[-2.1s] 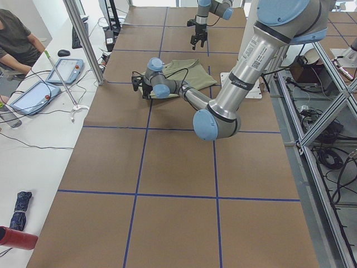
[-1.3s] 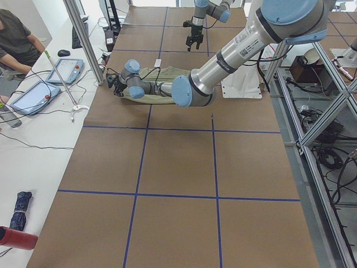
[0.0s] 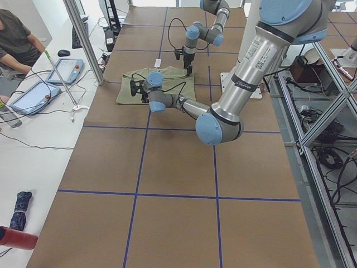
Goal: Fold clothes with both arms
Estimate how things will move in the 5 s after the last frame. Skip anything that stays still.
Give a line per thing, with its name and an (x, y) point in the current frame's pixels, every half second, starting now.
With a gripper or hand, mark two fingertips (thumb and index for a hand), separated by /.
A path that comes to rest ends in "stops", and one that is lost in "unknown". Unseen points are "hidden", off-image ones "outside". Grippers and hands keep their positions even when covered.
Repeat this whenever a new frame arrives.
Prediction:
human hand on the left: (31, 68)/(30, 72) (31, 68)/(30, 72) (31, 68)/(30, 72) (31, 68)/(30, 72) (45, 59)/(47, 58) (59, 50)/(65, 46) (64, 52)/(70, 51) stops
robot's left gripper: (142, 100)/(142, 92) (142, 100)/(142, 93) (142, 98)/(142, 91) (145, 96)/(144, 88) (150, 98)/(150, 90) (151, 99)/(150, 91) (151, 98)/(150, 91) (152, 96)/(151, 88) (154, 91)/(153, 83) (156, 90)/(155, 81) (157, 92)/(156, 84)
robot's right gripper: (188, 76)/(185, 69) (188, 77)/(185, 69) (187, 67)/(183, 59) (185, 64)/(181, 56) (177, 75)/(174, 66) (170, 77)/(168, 69) (163, 73)/(160, 64) (154, 66)/(152, 57) (162, 67)/(163, 59) (177, 71)/(181, 65) (184, 73)/(191, 69)

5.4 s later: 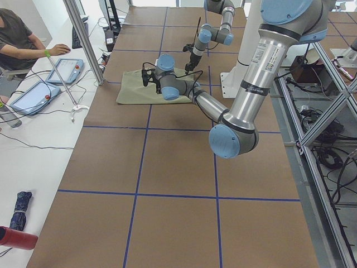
olive green shirt: (157, 87) (157, 87) (157, 86) (159, 85) (160, 85) (160, 85) (160, 85) (163, 84) (165, 83) stops
robot's left gripper: (157, 92)/(156, 83) (157, 92)/(156, 83) (160, 89)/(157, 81) (181, 93)/(178, 85) (198, 99)/(194, 93) (200, 100)/(196, 95) (197, 99)/(196, 96) (197, 93)/(197, 93) (210, 83)/(210, 83) (206, 68)/(206, 68) (184, 71)/(184, 70)
robot's right gripper: (186, 74)/(192, 70) (189, 72)/(189, 72) (190, 69)/(190, 69) (191, 67)/(191, 67) (191, 67)/(192, 67) (192, 67)/(192, 67) (192, 67)/(192, 67) (193, 67)/(193, 67) (205, 62)/(205, 62) (199, 54)/(199, 53) (180, 53)/(180, 53)

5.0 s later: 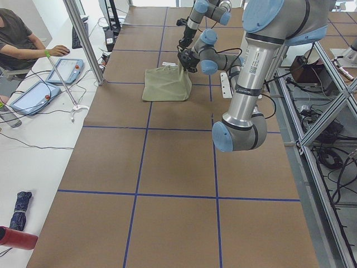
olive green shirt: (168, 83) (165, 84) (163, 84) (160, 84) stops
human hand on the left: (64, 52)/(70, 52) (64, 52)/(70, 52) (64, 52)/(70, 52) (64, 52)/(70, 52) (64, 52)/(70, 52) (64, 52)/(70, 52) (64, 52)/(70, 52) (61, 52)/(66, 53) (53, 52)/(57, 54) (45, 52)/(48, 55) (42, 52)/(44, 57)
robot's left gripper: (184, 70)/(184, 70) (166, 81)/(166, 81) (149, 89)/(149, 88) (136, 98)/(135, 92) (132, 101)/(132, 89) (133, 116)/(137, 103) (121, 144)/(131, 131) (120, 164)/(130, 148) (127, 172)/(135, 154) (140, 175)/(146, 157) (145, 179)/(150, 160)
robot's right gripper: (181, 53)/(181, 53) (164, 61)/(165, 61) (155, 66)/(155, 66) (141, 66)/(145, 63) (138, 52)/(142, 47) (145, 35)/(148, 32) (159, 22)/(160, 18) (168, 19)/(168, 14) (171, 10)/(170, 5) (174, 5)/(173, 1) (175, 5)/outside

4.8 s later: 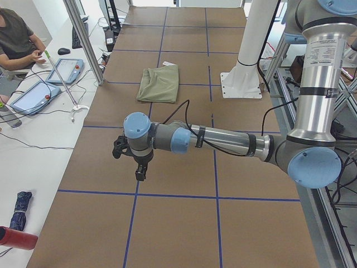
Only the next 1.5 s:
human hand on the left: (40, 51)/(42, 56) (44, 53)/(47, 58) (49, 55)/(52, 59) (52, 56)/(56, 60)
robot's left gripper: (143, 177)/(149, 158) (150, 182)/(154, 163) (153, 184)/(156, 165) (154, 186)/(157, 167)

